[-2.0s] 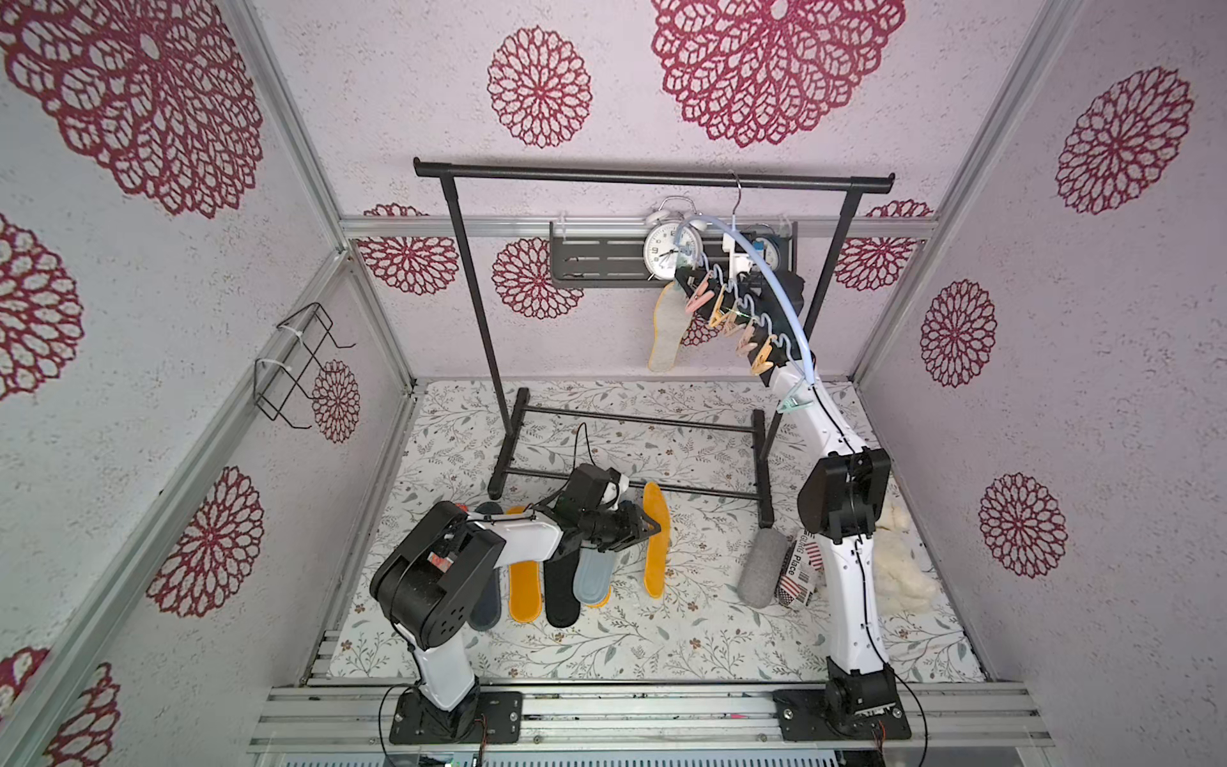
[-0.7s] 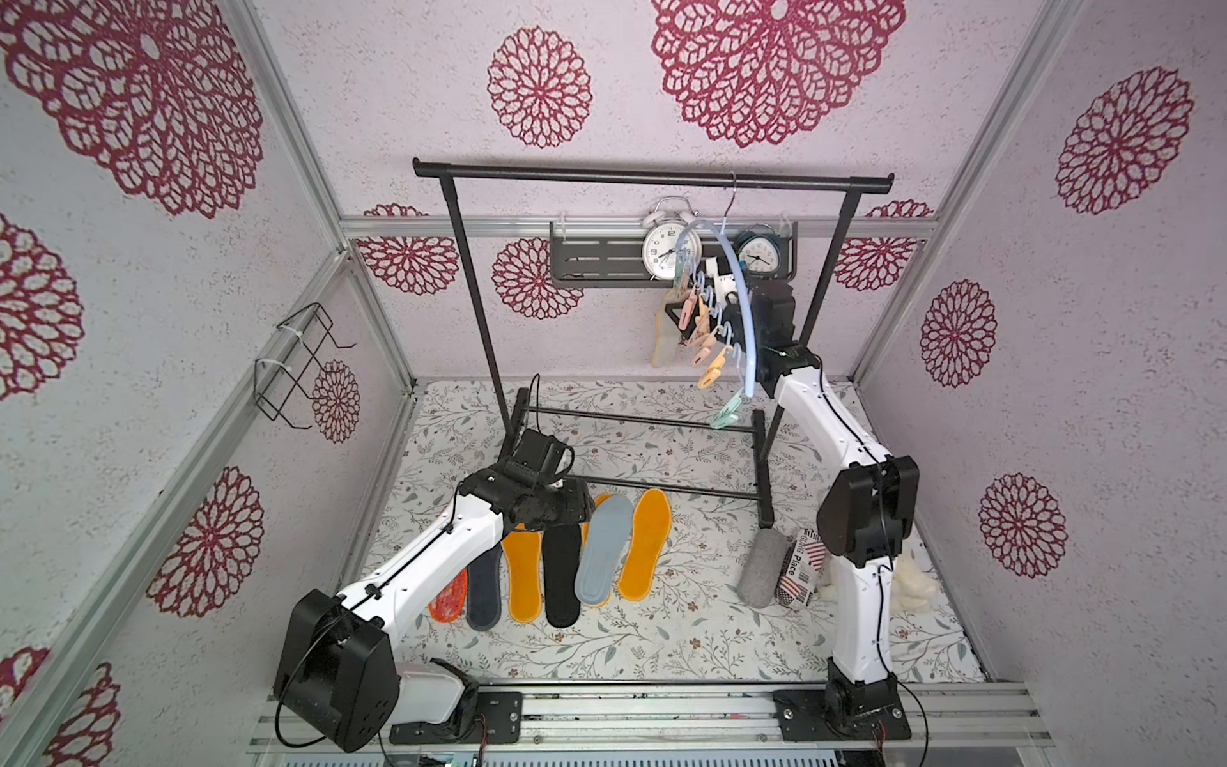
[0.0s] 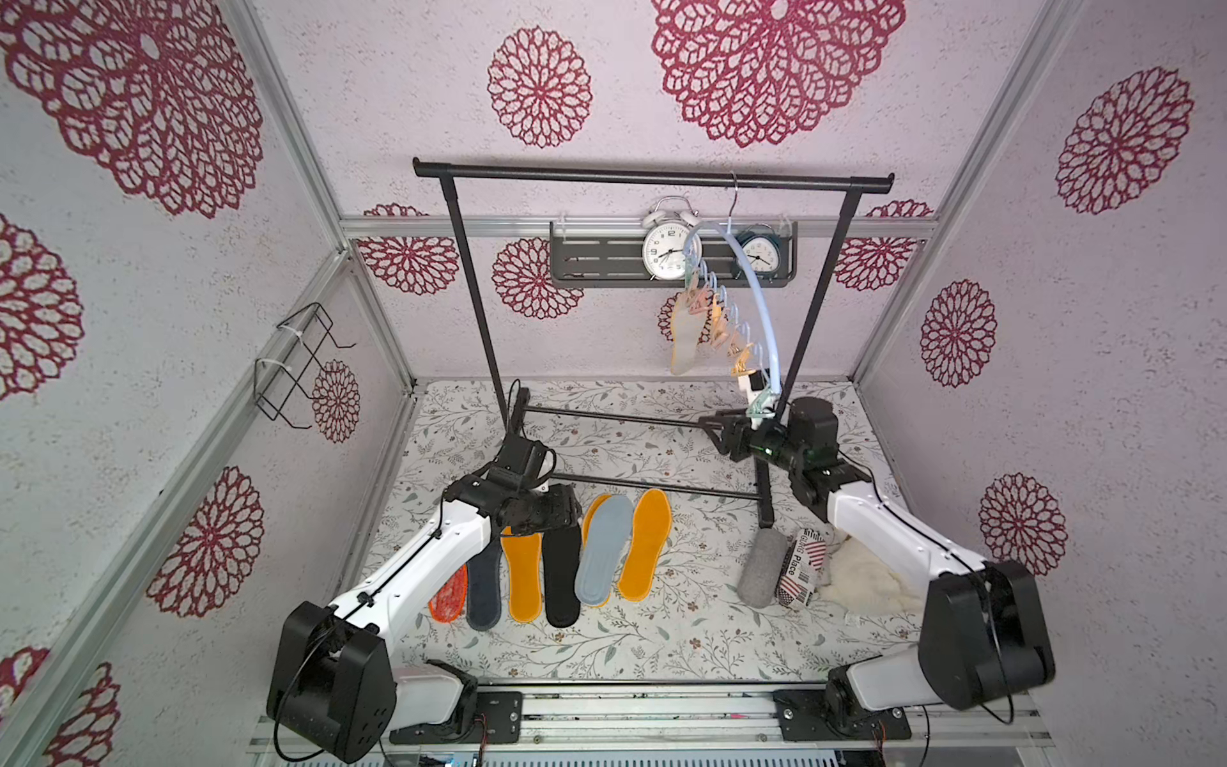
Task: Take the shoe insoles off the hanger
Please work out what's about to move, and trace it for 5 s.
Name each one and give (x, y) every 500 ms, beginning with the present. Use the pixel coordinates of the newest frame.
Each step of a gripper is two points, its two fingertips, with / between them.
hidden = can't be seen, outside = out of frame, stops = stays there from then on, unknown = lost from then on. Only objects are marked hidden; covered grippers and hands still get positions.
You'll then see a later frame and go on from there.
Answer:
white and orange insole: (684, 332) (667, 328) (665, 326) (664, 324) (658, 325) (658, 342) (660, 356) (666, 369) (670, 385) stops
light blue clip hanger: (734, 307) (717, 307) (721, 307) (724, 307) (734, 303) (744, 303) (748, 305) (756, 302) (762, 306) (763, 304) (776, 301)
robot's left gripper: (553, 518)/(581, 511) (556, 505)/(584, 499) (587, 421)/(612, 419) (630, 317)/(652, 327) (646, 321)/(665, 335) (664, 331)/(665, 332) (658, 350)/(660, 351) (671, 367)/(672, 368) (671, 383)/(672, 383) stops
robot's right gripper: (699, 420)/(715, 415) (743, 528)/(761, 517) (750, 536)/(773, 526) (745, 540)/(767, 529) (739, 539)/(759, 528) (737, 540)/(757, 529) (733, 461)/(750, 452) (695, 400)/(710, 394) (680, 395)/(693, 390) (681, 350)/(696, 340) (673, 336)/(684, 322)

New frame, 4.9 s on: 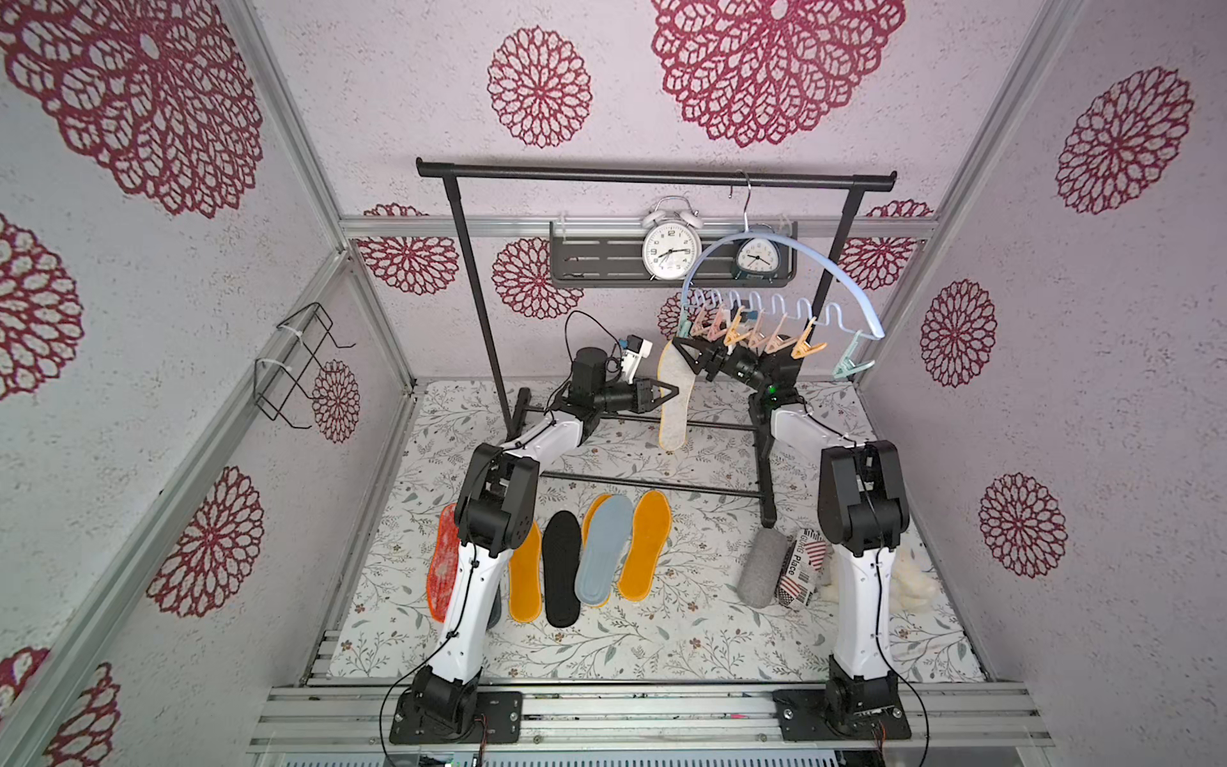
white and orange insole: (675, 393) (673, 393) (671, 393) (668, 394) (656, 389) (658, 393) (660, 397) (660, 397) (644, 437) (698, 506) (687, 536)
robot's left gripper: (676, 390)/(677, 390) (674, 389)/(675, 389) (672, 389)/(673, 389) (671, 393)/(672, 393) (658, 387)/(658, 387) (661, 391)/(661, 391) (662, 395)/(662, 395) (663, 396)/(663, 396) (648, 431)/(649, 431) (695, 504)/(697, 505) (665, 545)/(667, 546)
robot's right gripper: (675, 339)/(687, 325) (671, 327)/(677, 316) (672, 320)/(673, 317) (668, 323)/(675, 310) (669, 321)/(673, 313) (661, 315)/(666, 303) (654, 319)/(658, 310) (652, 314)/(654, 309) (652, 312)/(654, 308) (659, 307)/(661, 304) (661, 305)/(663, 302)

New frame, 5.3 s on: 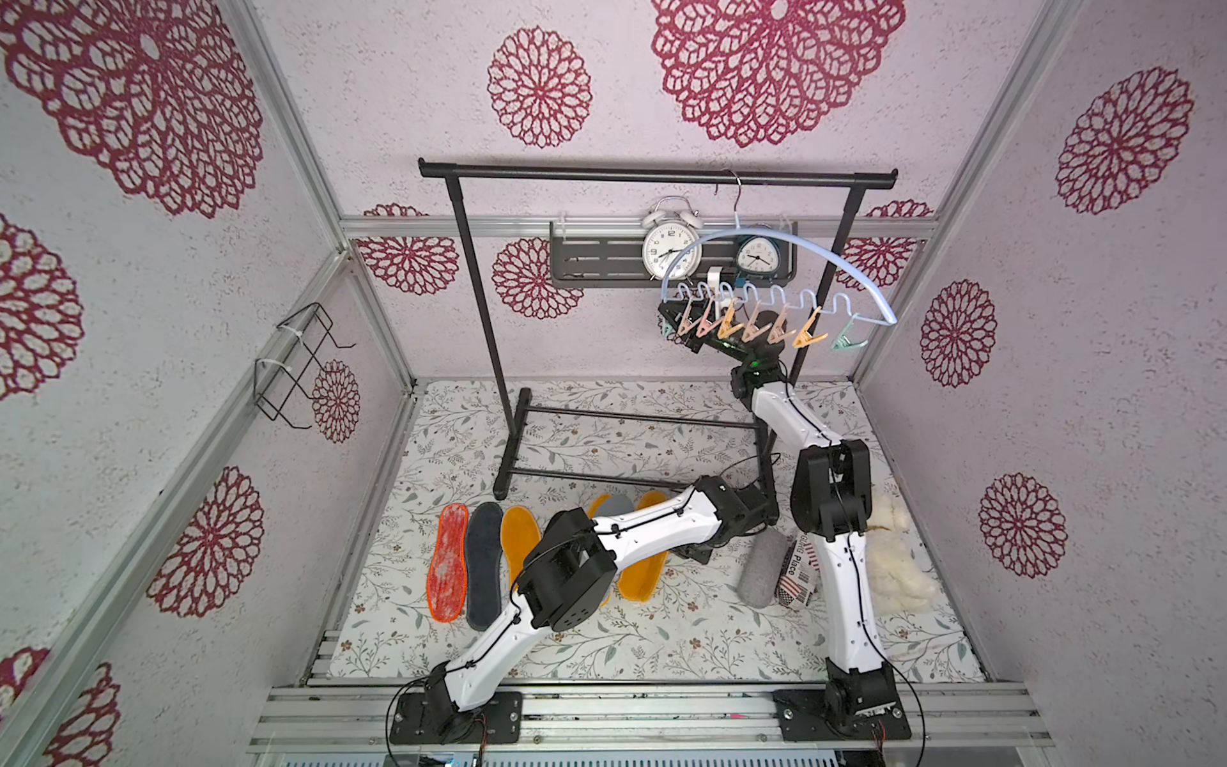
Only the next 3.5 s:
light blue clip hanger: (771, 290) (769, 292) (742, 288) (709, 290) (713, 296) (711, 287) (717, 289) (706, 286)
robot's left gripper: (666, 540)/(669, 541) (673, 562)/(700, 575) (610, 525)/(643, 528) (526, 499)/(561, 493) (431, 511)/(479, 496) (424, 510)/(470, 498) (427, 480)/(474, 470) (425, 474)/(472, 464)
robot's right gripper: (661, 305)/(663, 302) (661, 305)/(663, 302) (660, 334)/(668, 328) (683, 405)/(695, 399) (749, 493)/(775, 483) (777, 524)/(813, 519) (783, 488)/(826, 489) (784, 481)/(834, 484)

